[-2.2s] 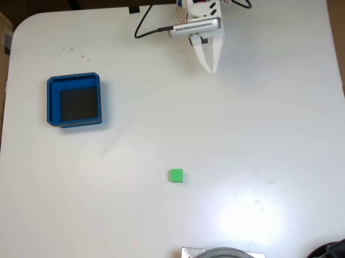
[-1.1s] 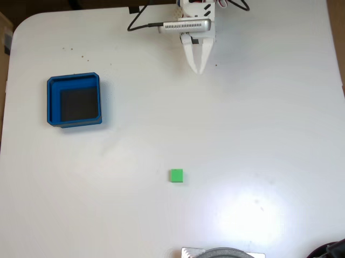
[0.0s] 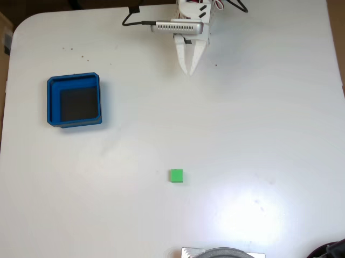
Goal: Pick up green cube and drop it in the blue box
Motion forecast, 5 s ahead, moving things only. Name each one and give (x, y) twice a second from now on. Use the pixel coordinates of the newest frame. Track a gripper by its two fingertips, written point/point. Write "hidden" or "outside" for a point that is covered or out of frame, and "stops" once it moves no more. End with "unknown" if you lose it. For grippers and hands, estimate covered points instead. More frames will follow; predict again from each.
gripper: (188, 76)/(187, 76) (186, 80)/(186, 80) (184, 96)/(183, 96) (182, 111)/(182, 111) (180, 129)/(180, 129) (180, 135)/(180, 135) (191, 155)/(191, 155) (190, 167)/(189, 167) (188, 168)/(187, 168) (188, 168)/(184, 168) (186, 168)/(176, 168)

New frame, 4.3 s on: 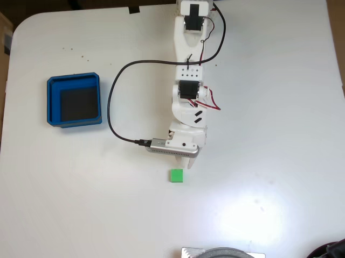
gripper: (188, 168)/(186, 168) (188, 168)/(180, 168) (185, 168)/(170, 167) (186, 168)/(170, 167) (187, 170)/(173, 170) (190, 182)/(175, 181) (190, 181)/(175, 180) (190, 180)/(175, 180) (190, 180)/(175, 179) (190, 180)/(175, 179) (182, 180)/(168, 178)

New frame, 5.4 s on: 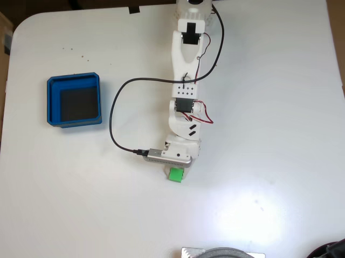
green cube: (176, 175) (174, 175) (169, 152) (167, 128) (167, 113) (123, 99) (103, 99) (83, 98) (68, 95) (67, 93) (76, 97)
gripper: (183, 179)/(176, 179) (181, 180)/(174, 179) (171, 164)/(164, 163) (174, 135)/(166, 134) (174, 121)/(165, 119) (130, 108)/(122, 105) (114, 108)/(108, 105) (88, 108)/(83, 104) (73, 104)/(69, 99) stops

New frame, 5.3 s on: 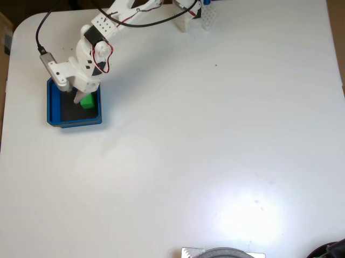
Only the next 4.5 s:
gripper: (75, 103)/(69, 95) (75, 102)/(69, 95) (56, 85)/(50, 78) (67, 60)/(66, 58) (110, 51)/(108, 49) (132, 52)/(131, 50) (143, 62)/(141, 61) (174, 75)/(172, 75) (211, 77)/(209, 77) (219, 75)/(217, 76)

